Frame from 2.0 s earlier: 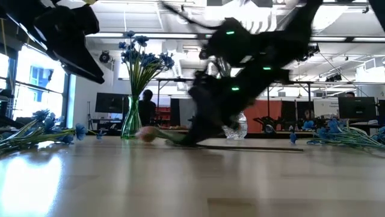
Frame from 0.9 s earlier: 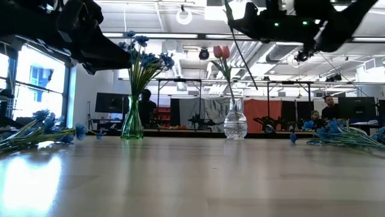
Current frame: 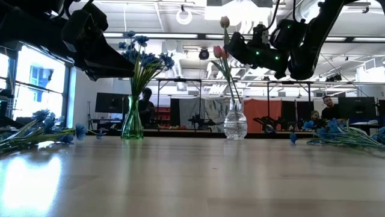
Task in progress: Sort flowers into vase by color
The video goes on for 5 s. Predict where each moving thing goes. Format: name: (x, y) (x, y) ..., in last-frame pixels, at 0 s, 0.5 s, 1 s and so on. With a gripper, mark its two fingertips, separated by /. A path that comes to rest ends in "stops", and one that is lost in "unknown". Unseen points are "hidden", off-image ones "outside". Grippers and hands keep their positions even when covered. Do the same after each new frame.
pink tulip: (229, 55) (229, 54) (230, 63) (230, 78) stops
blue flower bunch: (342, 135) (342, 135) (342, 135) (342, 135) (342, 135) (342, 135) (342, 135) (332, 129) (281, 98) (231, 68) (189, 41)
robot's left gripper: (135, 74)/(135, 69) (135, 74)/(135, 68) (135, 74)/(135, 68) (135, 74)/(135, 68) (136, 73)/(136, 67) (137, 71)/(138, 66) (139, 94)/(140, 92) (147, 95)/(147, 93) (147, 94)/(147, 92) (152, 81)/(149, 77) (150, 74)/(146, 71)
robot's right gripper: (224, 48)/(224, 48) (228, 38)/(228, 39) (222, 50)/(225, 52) (228, 66)/(234, 68) (274, 85)/(279, 87) (328, 116)/(335, 119) (357, 122)/(372, 124) (346, 142)/(370, 139) (340, 148)/(345, 147) (249, 104)/(250, 104) (192, 43)/(192, 43)

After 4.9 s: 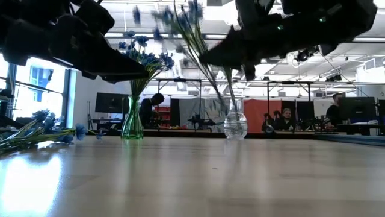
blue flower bunch: (190, 43) (182, 33) (176, 25) (175, 25) (168, 24) (142, 22) (130, 18) (127, 24) (126, 33) (129, 44) (128, 48)
robot's left gripper: (150, 75)/(146, 71) (162, 50)/(159, 46) (178, 39)/(176, 32) (191, 34)/(191, 31) (184, 34)/(184, 34) (154, 35)/(154, 35) (137, 35)/(137, 35) (135, 46)/(135, 46) (135, 52)/(135, 52) (139, 71)/(139, 71) (130, 92)/(133, 92)
robot's right gripper: (199, 60)/(199, 60) (179, 21)/(179, 21) (171, 7)/(171, 7) (170, 10)/(170, 11) (172, 1)/(175, 14) (208, 11)/(207, 26) (211, 62)/(214, 70) (210, 55)/(212, 64) (207, 51)/(211, 61) (204, 56)/(208, 65) (204, 56)/(208, 65)

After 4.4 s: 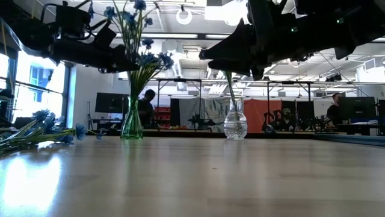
blue flower bunch: (129, 43) (128, 47) (128, 51) (128, 55) stops
blue flower bunch: (40, 134) (40, 134) (40, 134) (40, 134) (40, 134) (40, 134) (40, 134) (41, 134) (85, 112) (156, 74) (179, 27)
robot's left gripper: (139, 68)/(139, 68) (131, 90)/(134, 89) (118, 99)/(121, 99) (99, 98)/(102, 97) (67, 90)/(69, 88) (36, 79)/(38, 75) outside outside/(12, 128) (17, 150)/(26, 149) (128, 96)/(128, 96) (184, 32)/(184, 32)
robot's right gripper: (204, 57)/(208, 65) (204, 55)/(208, 65) (204, 59)/(208, 68) (205, 60)/(208, 69) (205, 61)/(209, 70) (206, 67)/(210, 75) (208, 72)/(211, 78) (209, 76)/(212, 81) (209, 76)/(212, 81) (252, 90)/(251, 94) (213, 56)/(216, 65)

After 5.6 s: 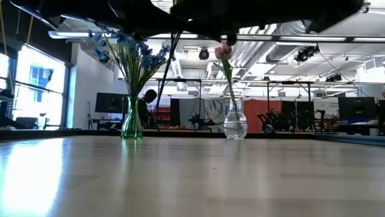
blue flower bunch: (178, 24) (178, 17) (184, 29) (224, 36) (219, 35) (218, 38) (163, 30) (115, 22) (109, 23) (119, 31) (123, 37)
robot's left gripper: (184, 27)/(184, 27) (183, 38)/(184, 37) (169, 75)/(170, 74) (177, 65)/(179, 64) (214, 66)/(220, 66) (227, 53)/(231, 53) (181, 47)/(181, 47) (114, 45)/(114, 45) (122, 31)/(122, 31) (131, 31)/(131, 31) (135, 38)/(135, 38)
robot's right gripper: (171, 12)/(182, 26) (159, 9)/(164, 15) (171, 24)/(171, 24) (213, 27)/(213, 27) (208, 23)/(208, 24) (206, 34)/(207, 34) (225, 1)/(227, 13) (213, 36)/(216, 44) (205, 44)/(208, 51) stops

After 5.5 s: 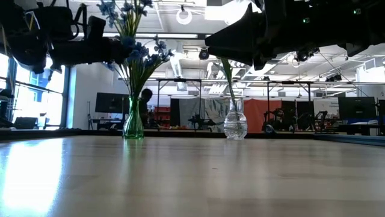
blue flower bunch: (129, 61) (131, 61) (132, 62) (141, 65) (144, 66) (144, 66) (144, 66) (144, 66) (144, 65) (140, 62) (125, 56)
blue flower bunch: (128, 42) (128, 48) (125, 51) (133, 53) (136, 54) (136, 54) (136, 54) (136, 54) (135, 53) (133, 50) (126, 47)
blue flower bunch: (144, 70) (143, 71) (145, 74) (153, 72) (156, 72) (156, 72) (156, 72) (156, 71) (154, 70) (149, 67) (137, 59)
green glass vase: (133, 119) (131, 119) (138, 120) (156, 120) (164, 120) (164, 120) (164, 120) (165, 120) (163, 120) (153, 119) (130, 119)
robot's left gripper: (138, 49)/(138, 49) (136, 63)/(137, 63) (135, 75)/(136, 75) (142, 76)/(143, 76) (146, 74)/(146, 74) (145, 74)/(146, 74) (145, 75)/(146, 75) (146, 75)/(147, 75) (148, 76)/(149, 76) (145, 71)/(145, 71) (135, 76)/(135, 76)
robot's right gripper: (205, 43)/(208, 51) (205, 43)/(208, 51) (205, 43)/(208, 51) (205, 43)/(208, 51) (204, 43)/(207, 52) (172, 68)/(180, 70) (158, 101)/(168, 97) (156, 110)/(165, 106) (156, 106)/(161, 104) (150, 101)/(152, 101) (136, 92)/(138, 93)

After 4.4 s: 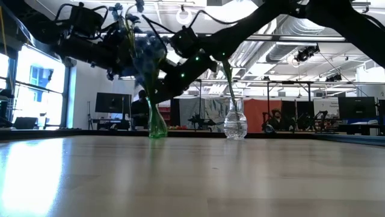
blue flower bunch: (142, 63) (126, 56) (119, 57) (113, 57) (113, 56) (111, 54) (115, 55) (134, 55) (151, 55) (149, 55) (147, 55)
blue flower bunch: (134, 51) (126, 47) (124, 46) (121, 46) (118, 47) (113, 49) (116, 51) (133, 52) (150, 52) stops
blue flower bunch: (151, 69) (138, 59) (133, 58) (128, 58) (128, 57) (124, 57) (126, 57) (143, 58) (159, 58) stops
green glass vase: (156, 119) (129, 119) (125, 119) (117, 119) (116, 119) (112, 119) (114, 119) (133, 118) (151, 118) stops
robot's left gripper: (146, 74)/(147, 73) (136, 73)/(137, 72) (131, 82)/(132, 81) (120, 80)/(120, 77) (112, 73)/(113, 68) (86, 56)/(91, 49) (85, 75)/(89, 67) (121, 80)/(123, 73) (142, 77)/(144, 69) (144, 73)/(143, 63) (107, 86)/(105, 75)
robot's right gripper: (151, 103)/(154, 102) (137, 92)/(139, 93) (138, 98)/(141, 100) (155, 113)/(159, 114) (183, 103)/(186, 104) (184, 105)/(187, 106) (180, 99)/(184, 101) (166, 69)/(173, 73) (142, 81)/(155, 85) (146, 80)/(153, 81) (152, 85)/(153, 85)

